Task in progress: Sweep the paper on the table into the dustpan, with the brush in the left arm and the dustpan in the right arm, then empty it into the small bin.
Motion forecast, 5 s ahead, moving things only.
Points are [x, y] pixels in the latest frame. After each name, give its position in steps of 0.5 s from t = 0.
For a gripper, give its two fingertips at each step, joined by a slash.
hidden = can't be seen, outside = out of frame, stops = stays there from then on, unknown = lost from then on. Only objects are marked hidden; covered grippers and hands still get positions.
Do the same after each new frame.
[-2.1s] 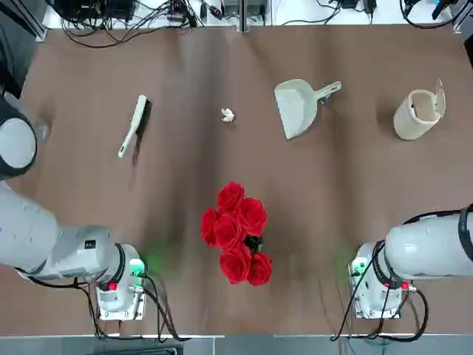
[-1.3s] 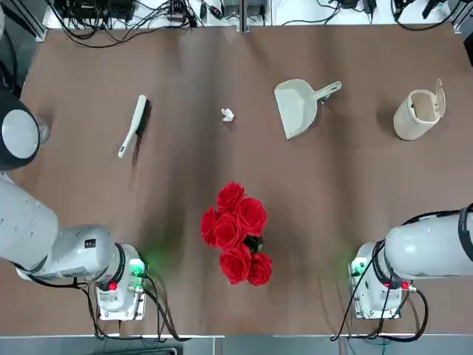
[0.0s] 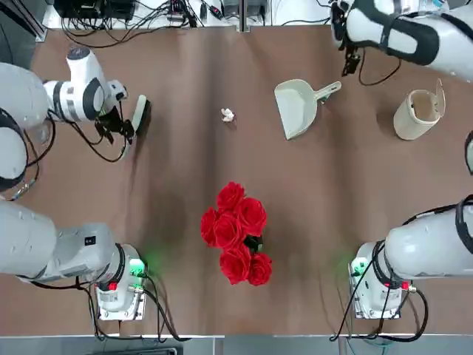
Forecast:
white hand brush with black bristles: [137, 123] [137, 123] [132, 118] [139, 105] [159, 108] [167, 105] [170, 104] [170, 100] [178, 98] [186, 96] [201, 112]
pale plastic dustpan: [300, 106] [300, 106] [300, 106] [300, 106] [300, 106] [300, 106] [300, 106] [300, 106] [297, 102] [294, 97] [288, 101]
left gripper: [112, 143]/[132, 143] [120, 151]/[130, 151] [120, 146]/[127, 146] [126, 131]/[134, 132] [148, 132]/[155, 132] [157, 129]/[164, 130] [160, 129]/[168, 130] [160, 127]/[168, 128] [169, 125]/[176, 125] [177, 122]/[184, 123] [193, 137]/[200, 138]
right gripper: [344, 76]/[348, 70] [337, 88]/[340, 80] [337, 89]/[339, 80] [338, 88]/[339, 80] [335, 95]/[335, 86] [333, 98]/[332, 87] [330, 100]/[328, 89] [329, 98]/[327, 90] [327, 95]/[326, 88] [325, 92]/[324, 85] [318, 95]/[317, 88]

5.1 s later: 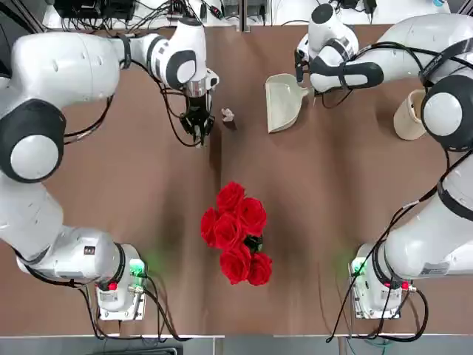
white hand brush with black bristles: [204, 115] [212, 125] [221, 129] [231, 127] [242, 130] [252, 131] [255, 133] [257, 131] [261, 131] [262, 130] [266, 129]
pale plastic dustpan: [287, 101] [283, 103] [281, 105] [280, 105] [279, 105] [279, 105] [279, 105] [279, 105] [278, 105] stops
left gripper: [196, 141]/[203, 141] [205, 149]/[212, 150] [215, 154]/[222, 154] [225, 152]/[232, 152] [235, 155]/[242, 155] [245, 155]/[252, 155] [248, 158]/[255, 158] [250, 155]/[258, 155] [254, 155]/[262, 155] [255, 153]/[263, 153] [260, 154]/[267, 153]
right gripper: [317, 95]/[316, 88] [313, 97]/[311, 90] [310, 99]/[309, 92] [310, 101]/[308, 93] [309, 101]/[307, 94] [309, 101]/[307, 94] [309, 101]/[307, 94] [309, 101]/[307, 94] [306, 102]/[305, 95] [303, 103]/[302, 96] [302, 103]/[301, 95]

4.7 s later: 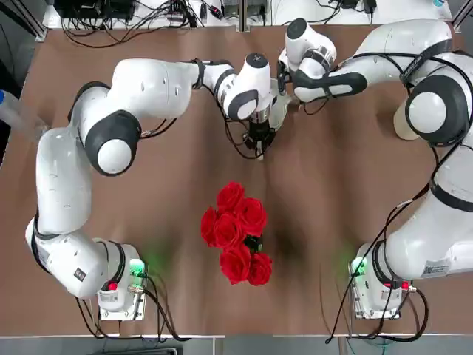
white hand brush with black bristles: [262, 129] [268, 129] [270, 121] [262, 113] [235, 99] [189, 83] [146, 75] [131, 83] [134, 90] [137, 100] [137, 103]
pale plastic dustpan: [274, 104] [274, 104] [274, 104] [274, 104] [274, 103] [275, 99] [271, 97] [271, 81] [290, 51] [319, 38] [344, 30]
crumpled white paper: hidden hidden hidden hidden [267, 102] [268, 97] [264, 96] [264, 80] [283, 50] [313, 36] [340, 28]
left gripper: [256, 153]/[264, 153] [262, 154]/[270, 153] [263, 146]/[270, 145] [255, 138]/[262, 137] [227, 125]/[235, 125] [181, 108]/[189, 108] [134, 98]/[142, 98] [117, 105]/[125, 105] [121, 112]/[129, 112] [125, 122]/[133, 122] [125, 124]/[136, 123]
right gripper: [302, 103]/[301, 95] [302, 103]/[301, 95] [302, 102]/[301, 95] [302, 102]/[301, 95] [303, 100]/[302, 93] [304, 96]/[303, 89] [303, 92]/[302, 85] [304, 81]/[304, 73] [322, 60]/[324, 50] [348, 56]/[352, 45] [371, 53]/[376, 44]

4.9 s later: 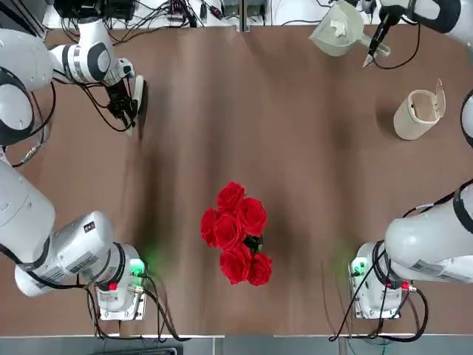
pale plastic dustpan: [342, 30] [351, 28] [360, 24] [371, 21] [380, 24] [388, 32] [394, 49] [398, 70] [403, 78] stops
crumpled white paper: [338, 28] [348, 25] hidden hidden hidden hidden hidden hidden hidden hidden hidden
left gripper: [126, 125]/[135, 124] [121, 120]/[137, 118] [111, 99]/[131, 97] [97, 67]/[120, 66] [92, 49]/[116, 48] [92, 40]/[117, 39] [88, 35]/[114, 33] [83, 31]/[110, 29] [83, 28]/[109, 26] [83, 26]/[109, 24] outside
right gripper: [370, 53]/[375, 44] [374, 54]/[381, 45] [379, 53]/[387, 46] [384, 51]/[393, 46] [388, 54]/[397, 51] [392, 60]/[401, 60] [393, 72]/[402, 74] [393, 86]/[402, 91] [395, 91]/[404, 98] [397, 87]/[405, 95] [399, 87]/[407, 96]

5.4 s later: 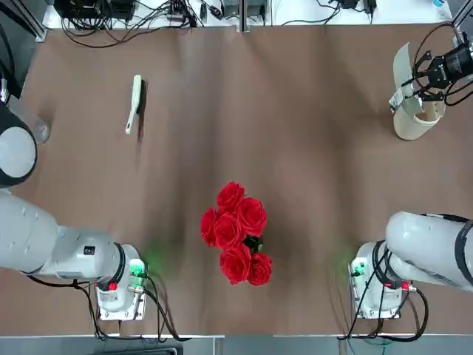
pale plastic dustpan: [406, 80] [410, 78] [413, 77] [417, 75] [416, 76] [411, 71] [381, 46] [349, 35] [315, 35] [289, 49] [268, 73]
right gripper: [401, 87]/[409, 97] [406, 82]/[413, 93] [411, 78]/[417, 89] [416, 73]/[421, 85] [417, 71]/[421, 84] [412, 68]/[417, 81] [385, 60]/[394, 66] [359, 60]/[368, 61] [333, 67]/[341, 62] [314, 77]/[319, 69] [300, 89]/[302, 79]

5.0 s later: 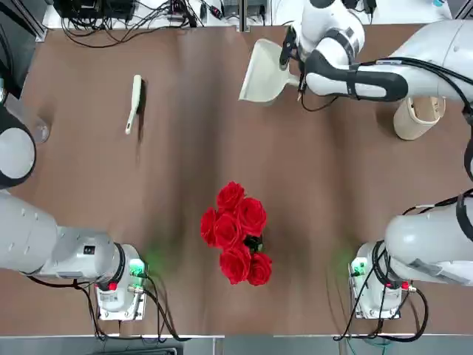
pale plastic dustpan: [268, 73] [267, 99] [270, 116] [273, 122] stops
right gripper: [300, 89]/[302, 79] [300, 103]/[300, 94] [301, 111]/[300, 102] [303, 112]/[301, 104] [304, 113]/[302, 104] [306, 113]/[303, 103] [309, 110]/[306, 96] [317, 94]/[315, 80] [335, 57]/[336, 45] [345, 35]/[348, 24] outside

